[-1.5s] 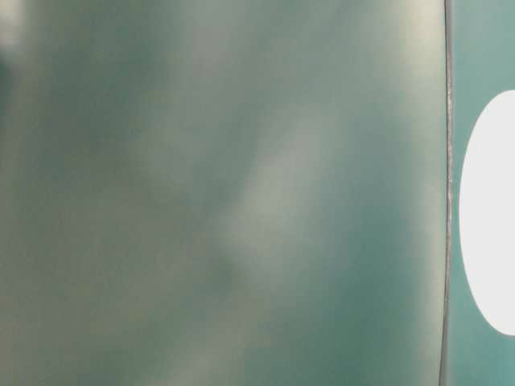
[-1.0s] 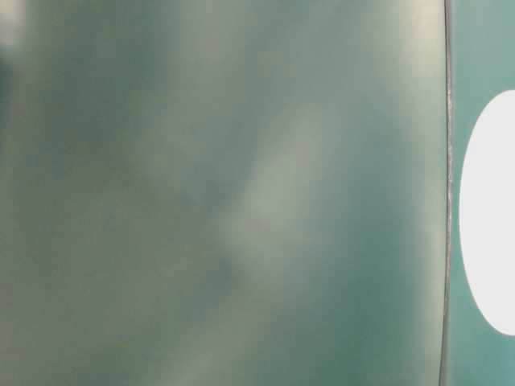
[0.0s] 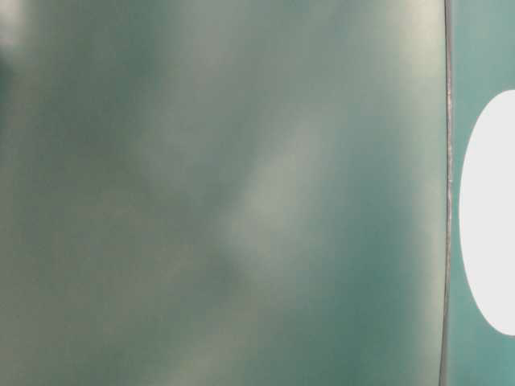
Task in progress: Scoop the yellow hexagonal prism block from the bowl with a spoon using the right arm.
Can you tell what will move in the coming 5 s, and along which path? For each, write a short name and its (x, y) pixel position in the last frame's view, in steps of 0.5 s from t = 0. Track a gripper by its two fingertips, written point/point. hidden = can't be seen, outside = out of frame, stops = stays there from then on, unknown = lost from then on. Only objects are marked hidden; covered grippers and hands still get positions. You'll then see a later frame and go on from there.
red plastic spoon: hidden hidden hidden hidden hidden hidden hidden hidden (439, 119) (458, 143) (476, 126)
robot's right gripper: outside outside outside outside outside outside outside (409, 26)/(400, 47) (400, 87)/(392, 91) (438, 105)/(426, 104) (449, 103)/(438, 98)

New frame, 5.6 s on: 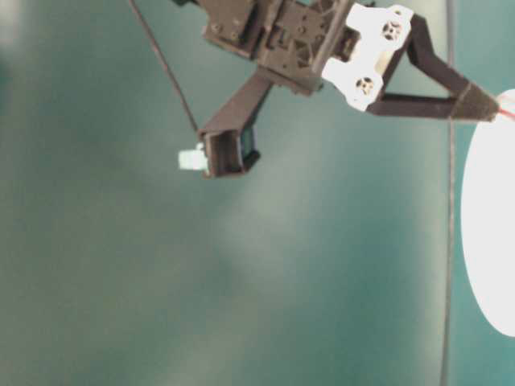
red plastic spoon: (499, 111) (497, 139) (485, 166) (480, 182) (485, 183) (439, 164) (392, 145) (404, 121) (432, 108) (458, 112) (485, 116)
robot's right gripper: (498, 108)/(482, 100) (492, 143)/(478, 132) (466, 180)/(456, 165) (454, 193)/(446, 177) (466, 197)/(456, 181) (398, 193)/(394, 180) (347, 134)/(350, 125) (361, 78)/(361, 67) (386, 90)/(387, 75) (433, 107)/(428, 91) (473, 122)/(463, 103)

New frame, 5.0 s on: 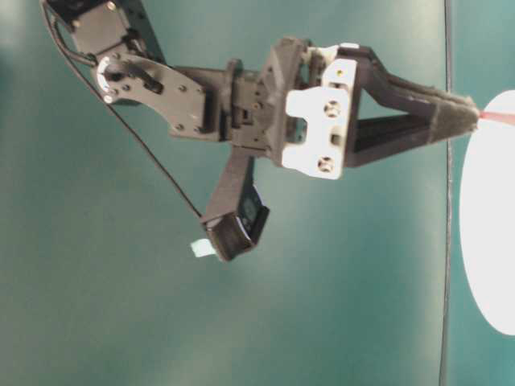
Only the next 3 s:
red plastic spoon: (485, 116) (466, 141) (461, 176) (468, 173) (471, 164) (473, 172) (436, 179)
yellow hexagonal prism block: hidden hidden hidden (513, 285) hidden (498, 259) (440, 246)
robot's right gripper: (475, 123)/(464, 104) (485, 173)/(474, 150) (467, 216)/(457, 193) (478, 216)/(468, 193) (472, 198)/(464, 178) (460, 185)/(454, 168) (390, 164)/(394, 152)

